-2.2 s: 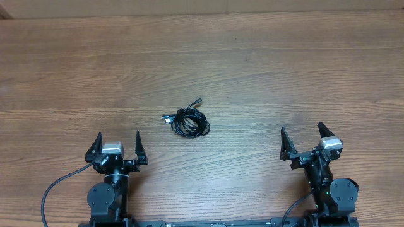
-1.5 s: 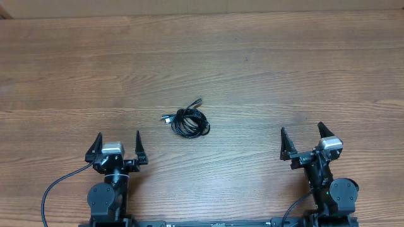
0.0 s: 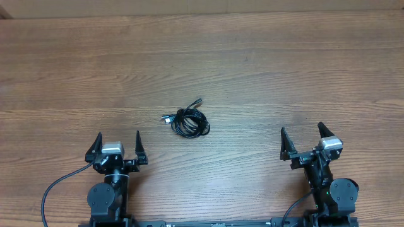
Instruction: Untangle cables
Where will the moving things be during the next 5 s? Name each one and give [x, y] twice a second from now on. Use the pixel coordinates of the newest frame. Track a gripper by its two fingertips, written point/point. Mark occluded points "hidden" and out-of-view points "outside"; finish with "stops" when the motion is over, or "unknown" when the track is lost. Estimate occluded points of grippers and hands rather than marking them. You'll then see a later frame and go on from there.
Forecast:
robot's left gripper: [102, 135]/[137, 132] [102, 135]/[137, 132] [105, 134]/[139, 133] [105, 135]/[139, 134] [103, 119]/[141, 115] [151, 106]/[156, 103] [175, 121]/[190, 117] [179, 128]/[197, 124] [177, 128]/[195, 125] [177, 126]/[193, 123] [180, 128]/[191, 126]
robot's right gripper: [284, 131]/[317, 124] [284, 131]/[317, 124] [284, 131]/[317, 124] [291, 125]/[327, 118] [330, 97]/[378, 90] [291, 72]/[326, 69] [257, 87]/[270, 91] [248, 96]/[258, 102] [233, 104]/[244, 108] [233, 105]/[247, 107] [235, 103]/[247, 105]

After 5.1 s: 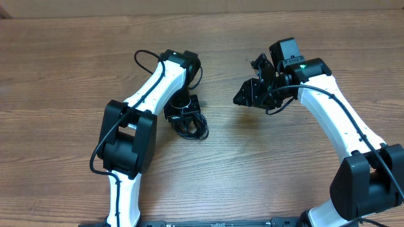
coiled black cable bundle: [189, 124] [194, 112] [215, 91] [213, 94] [223, 93] [235, 91] [232, 104] [244, 121] [244, 121] [243, 121] [237, 124]
robot's left gripper: [185, 127]/[186, 126] [194, 106]/[194, 106] [212, 87]/[212, 87] [211, 91]/[211, 91] [217, 90]/[218, 90] [183, 99]/[183, 99] [169, 98]/[184, 98] [178, 96]/[193, 96] [206, 107]/[224, 109] [217, 121]/[233, 122] [221, 123]/[223, 123]
robot's right gripper: [235, 102]/[247, 103] [237, 101]/[246, 103] [231, 96]/[241, 98] [224, 92]/[233, 94] [230, 93]/[231, 93] [255, 89]/[255, 89] [230, 98]/[244, 98] [243, 99]/[256, 100] [253, 112]/[269, 115] [250, 117]/[263, 120] [258, 120]/[260, 121]

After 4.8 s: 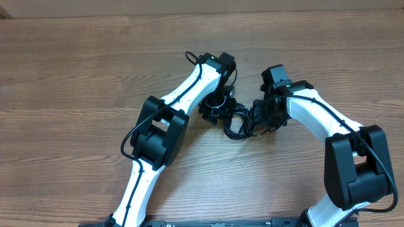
coiled black cable bundle: [243, 121] [228, 128] [206, 119] [190, 100] [191, 96] [196, 114] [196, 114] [196, 114] [196, 114] [196, 112] [196, 109]
robot's left gripper: [217, 124]/[230, 125] [212, 126]/[212, 126] [195, 123]/[196, 123] [172, 89]/[173, 89] [182, 92]/[197, 94] [185, 102]/[197, 102] [193, 115]/[202, 115] [194, 107]/[205, 106] [204, 112]/[222, 113] [204, 108]/[204, 108] [219, 96]/[219, 96]
robot's right gripper: [254, 120]/[262, 122] [257, 121]/[257, 121] [254, 120]/[254, 120] [263, 100]/[266, 100] [233, 90]/[243, 91] [232, 92]/[242, 93] [232, 92]/[242, 94] [234, 93]/[244, 94] [234, 93]/[246, 94] [235, 94]/[246, 95] [224, 99]/[236, 100]

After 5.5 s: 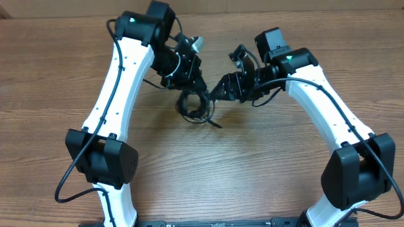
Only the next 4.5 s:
coiled black cable bundle: [196, 106] [204, 110] [203, 113] [206, 118] [210, 119] [211, 121] [211, 122] [210, 120] [202, 115] [192, 110]
robot's left gripper: [205, 88]/[205, 88] [209, 88]/[209, 88] [209, 84]/[209, 84] [175, 97]/[198, 91] [167, 118]/[195, 111] [180, 120]/[203, 116] [193, 118]/[203, 116] [200, 111]/[200, 111] [180, 122]/[181, 122] [171, 129]/[171, 129]
robot's right gripper: [213, 96]/[227, 95] [200, 103]/[208, 101] [200, 104]/[200, 104] [198, 96]/[198, 96] [200, 89]/[200, 89] [201, 91]/[201, 91] [204, 95]/[204, 95] [205, 97]/[205, 97] [208, 82]/[208, 82] [225, 56]/[225, 56]

